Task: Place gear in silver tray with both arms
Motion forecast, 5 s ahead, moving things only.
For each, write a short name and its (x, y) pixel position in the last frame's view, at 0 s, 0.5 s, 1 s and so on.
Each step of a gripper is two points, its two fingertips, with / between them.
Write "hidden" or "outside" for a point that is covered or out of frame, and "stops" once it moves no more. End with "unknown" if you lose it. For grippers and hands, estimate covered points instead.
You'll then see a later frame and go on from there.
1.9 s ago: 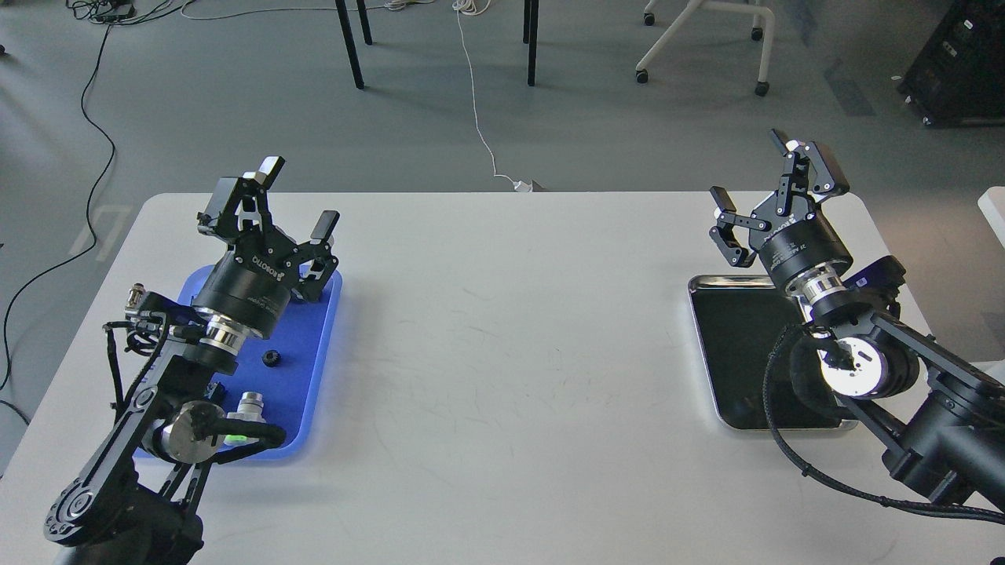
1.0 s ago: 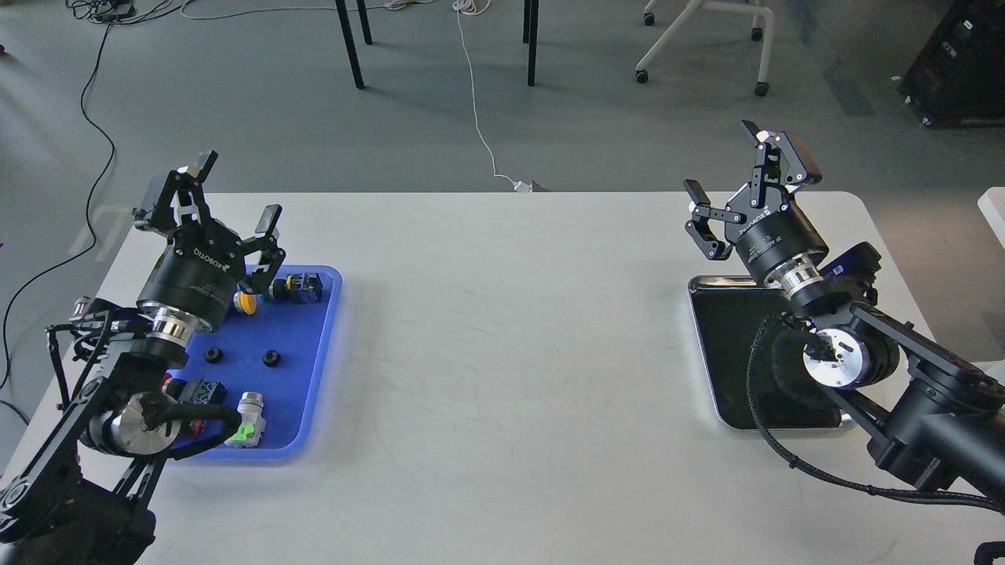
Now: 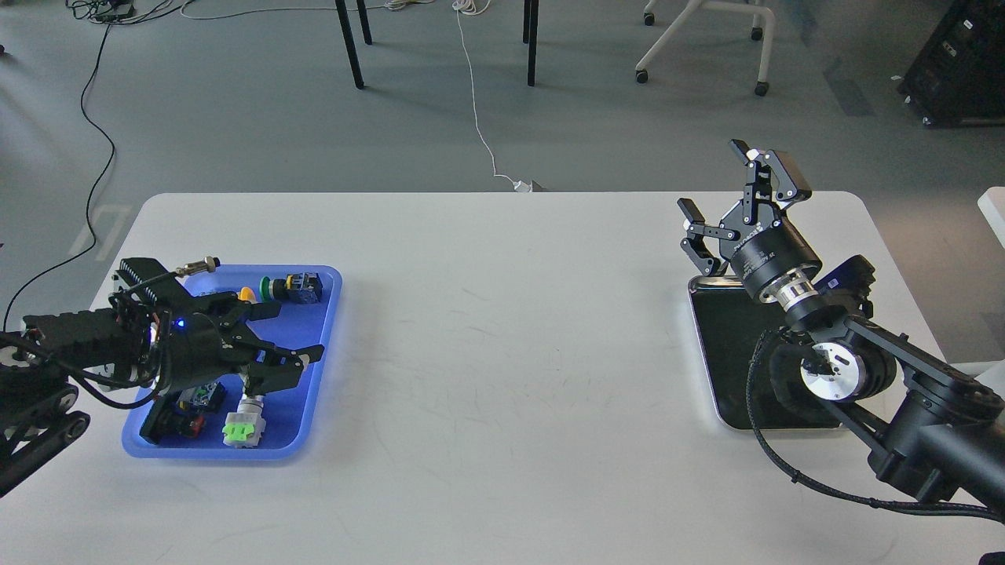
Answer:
small black gear: hidden hidden (272, 358) (272, 358) (272, 358) (272, 358) (300, 304) (395, 284) (483, 325) (567, 364) (562, 370)
robot's left gripper: (322, 349)/(281, 312) (308, 351)/(271, 319) (289, 353)/(259, 329) (282, 360)/(254, 337) (284, 365)/(259, 344) (276, 359)/(267, 353) (299, 311)/(291, 304) (473, 288)/(468, 277) (572, 341)/(567, 330) (576, 364)/(570, 352) (569, 376)/(561, 360)
robot's right gripper: (732, 143)/(684, 196) (730, 144)/(681, 197) (730, 142)/(681, 196) (728, 143)/(680, 196) (728, 144)/(679, 197) (728, 144)/(680, 197) (729, 144)/(680, 197) (784, 146)/(735, 198) (834, 129)/(772, 179) (833, 137)/(772, 187) (829, 141)/(769, 191)

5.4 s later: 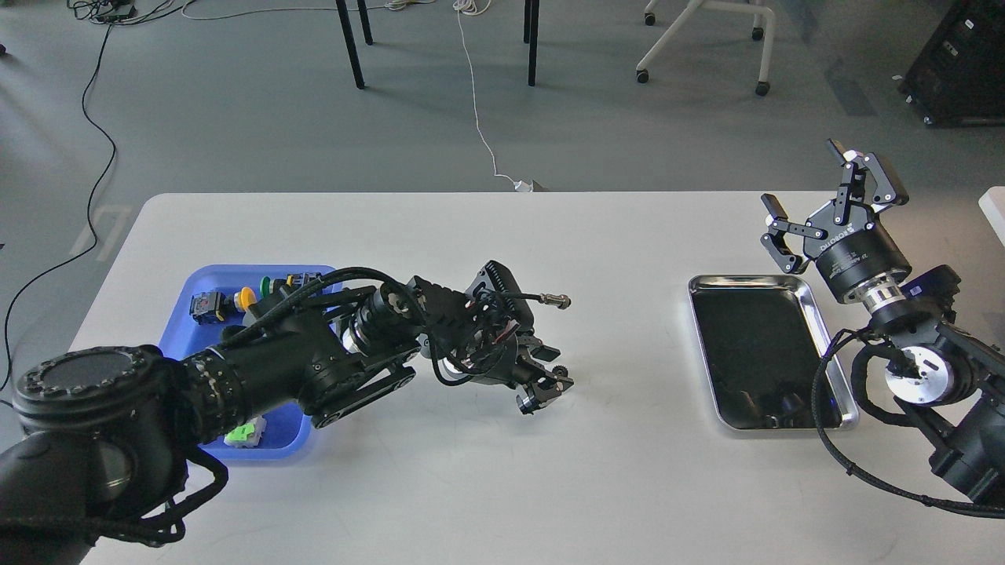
small black gear: (559, 374) (559, 374) (559, 374) (559, 374) (559, 374) (559, 374) (559, 374) (559, 374) (558, 369) (580, 326) (708, 308)
robot's left gripper: (571, 394)/(549, 350) (605, 313)/(570, 268) (434, 140)/(432, 184) (299, 145)/(334, 196) (282, 134)/(327, 188) (284, 142)/(329, 195) (286, 151)/(330, 204) stops
robot's right gripper: (827, 143)/(768, 193) (841, 161)/(781, 210) (770, 131)/(738, 192) (594, 288)/(633, 284) (560, 378)/(584, 329) (549, 396)/(564, 350) (537, 398)/(551, 357) (546, 396)/(556, 366) (549, 380)/(551, 373) (558, 360)/(560, 353) (704, 290)/(707, 282)

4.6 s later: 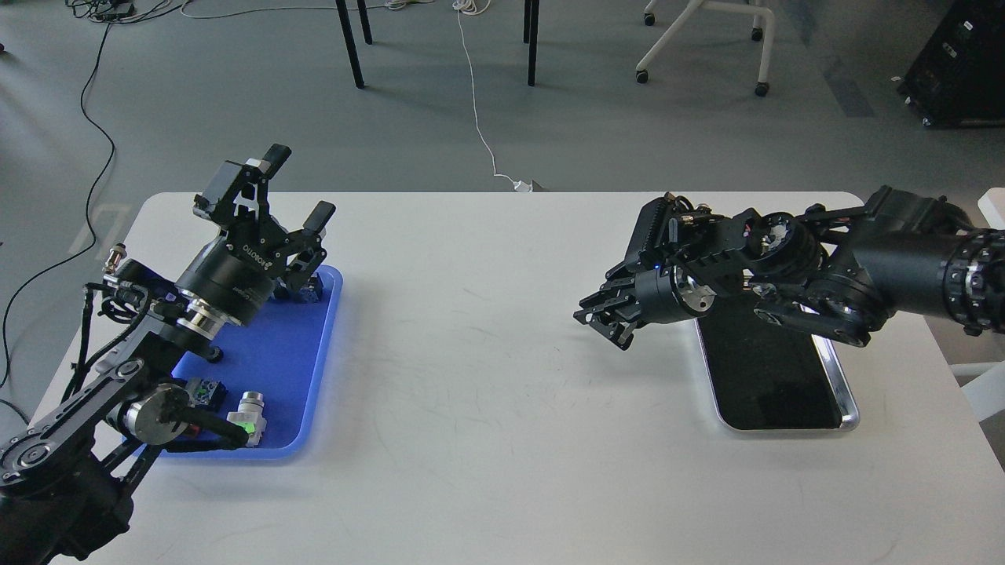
small black gear: (589, 309) (757, 308) (774, 314) (774, 308) hidden hidden hidden hidden hidden hidden hidden
small black gear: (214, 355) (214, 355) (214, 355) (214, 355) hidden (214, 355) hidden (214, 355) (214, 355) (217, 353) (232, 330)
robot's left gripper: (281, 151)/(326, 204) (292, 152)/(337, 204) (295, 152)/(341, 204) (293, 150)/(339, 203) (293, 155)/(333, 206) (327, 296)/(288, 285) (250, 346)/(210, 317) (233, 359)/(197, 335) (233, 362)/(202, 342) (233, 360)/(223, 353) (245, 332)/(234, 325)
robot's right gripper: (577, 325)/(580, 318) (746, 312)/(750, 305) (751, 326)/(762, 309) (692, 206)/(737, 179) (727, 105)/(719, 160) (739, 146)/(700, 199) (731, 147)/(693, 201) (736, 147)/(698, 201) stops

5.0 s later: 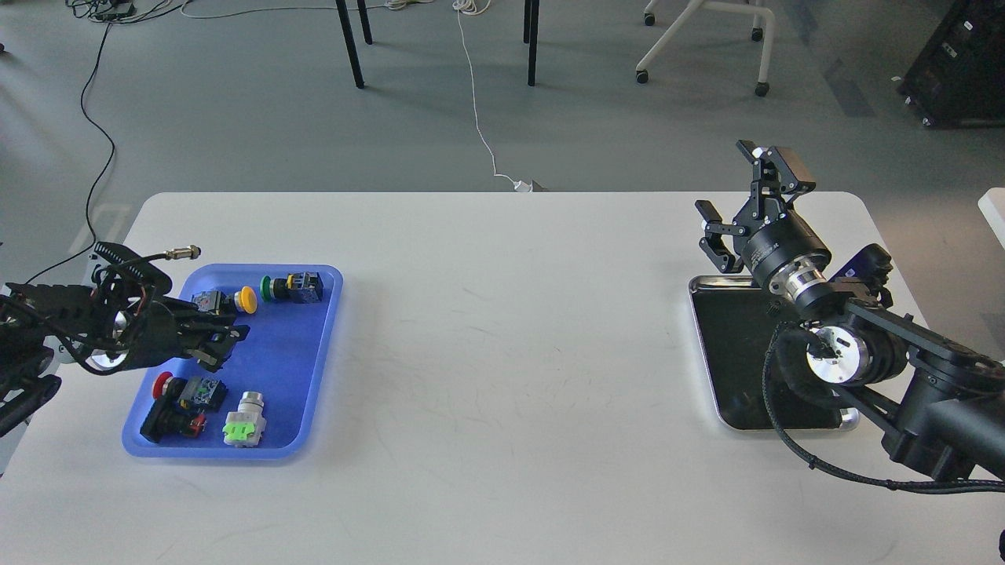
small black gear: (232, 330) (395, 269) (577, 321) (567, 342) (544, 362) (537, 369) stops
robot's left gripper: (247, 330)/(237, 323) (399, 271)/(391, 259) (596, 331)/(590, 316) (580, 348)/(573, 334) (554, 372)/(544, 355) (581, 349)/(553, 301) (526, 144)/(508, 182) (337, 115)/(368, 169) (329, 105)/(365, 160) (331, 112)/(366, 167) (329, 113)/(365, 168)
robot's right gripper: (740, 143)/(701, 198) (748, 141)/(709, 196) (791, 157)/(748, 211) (818, 166)/(770, 219) (820, 169)/(771, 222) (815, 169)/(767, 222) (730, 175)/(715, 229) (591, 287)/(630, 271) (546, 367)/(568, 316) (530, 395)/(547, 348) (517, 402)/(531, 360)

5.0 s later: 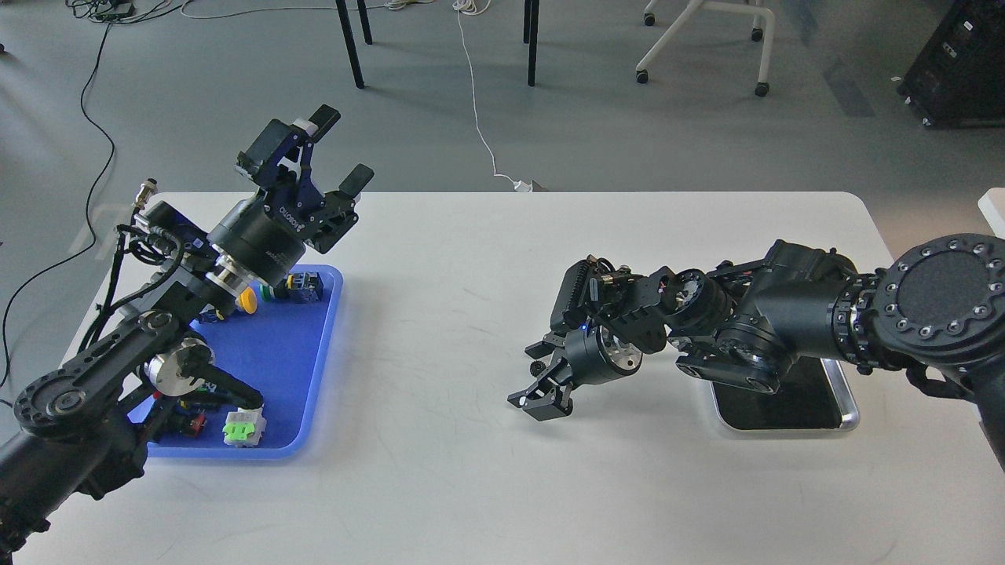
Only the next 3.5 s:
small black gear: (537, 369) (536, 368) (536, 367) (540, 352) (649, 274) (760, 354) (762, 360) (762, 364)
robot's right gripper: (517, 401)/(531, 360) (523, 397)/(537, 359) (528, 383)/(532, 372) (532, 361)/(536, 350) (661, 282)/(666, 272) (756, 364)/(773, 341) (717, 255)/(761, 232) (743, 129)/(732, 185)

